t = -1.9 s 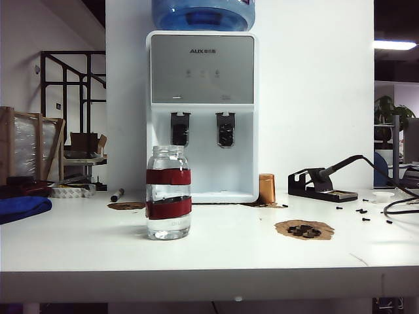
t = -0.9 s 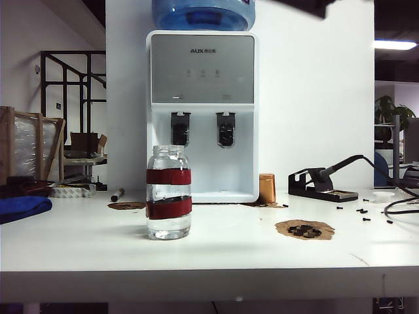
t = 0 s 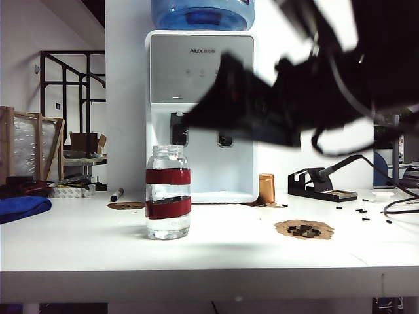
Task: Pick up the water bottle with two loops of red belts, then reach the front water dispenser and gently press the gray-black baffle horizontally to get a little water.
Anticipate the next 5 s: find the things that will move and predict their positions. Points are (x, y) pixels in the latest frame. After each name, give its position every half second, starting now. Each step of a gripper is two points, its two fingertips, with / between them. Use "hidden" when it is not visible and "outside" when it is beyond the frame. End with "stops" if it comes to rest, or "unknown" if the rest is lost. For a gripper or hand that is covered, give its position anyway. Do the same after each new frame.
clear bottle with two red bands: (168, 193) (168, 193) (168, 193) (168, 193) (167, 193) (169, 192) (168, 192) (168, 192) (166, 191) (168, 186) (205, 147)
robot's right gripper: (182, 122)/(227, 135) (179, 167)/(224, 175) (163, 178)/(209, 186) (156, 199)/(201, 193) (144, 189)/(189, 185) (156, 193)/(201, 192) (152, 188)/(196, 189) (141, 191)/(184, 193) (136, 192)/(178, 194) (143, 192)/(173, 192) (167, 175)/(198, 171)

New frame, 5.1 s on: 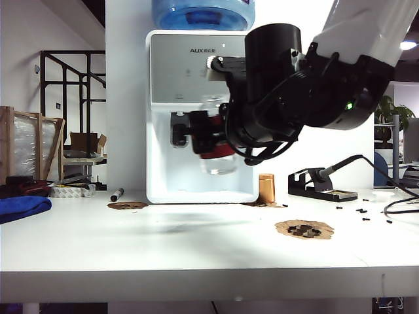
clear bottle with two red bands: (216, 136) (225, 145) (230, 150) (229, 153) (229, 156) (229, 157) (228, 154) (232, 155) (244, 160) (261, 176) (256, 186)
robot's right gripper: (197, 139)/(229, 136) (211, 148)/(239, 146) (216, 154)/(242, 151) (216, 156)/(241, 154) (216, 159)/(240, 157) (217, 159)/(241, 157) (216, 156)/(240, 154) (215, 159)/(239, 157) (230, 161)/(256, 159) (241, 180)/(273, 177) (237, 191)/(270, 192)

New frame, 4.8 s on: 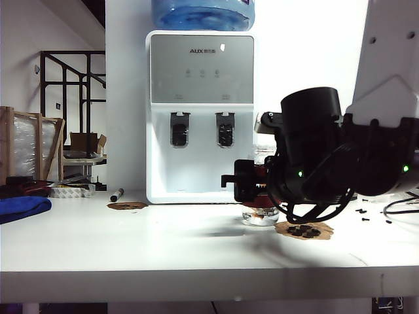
clear bottle with two red bands: (262, 185) (245, 187) (241, 187) stops
robot's right gripper: (244, 189)/(276, 190) (232, 193)/(269, 194) (226, 223)/(273, 222) (292, 196)/(292, 196) (313, 125)/(315, 125) (403, 77)/(404, 77) outside outside stops

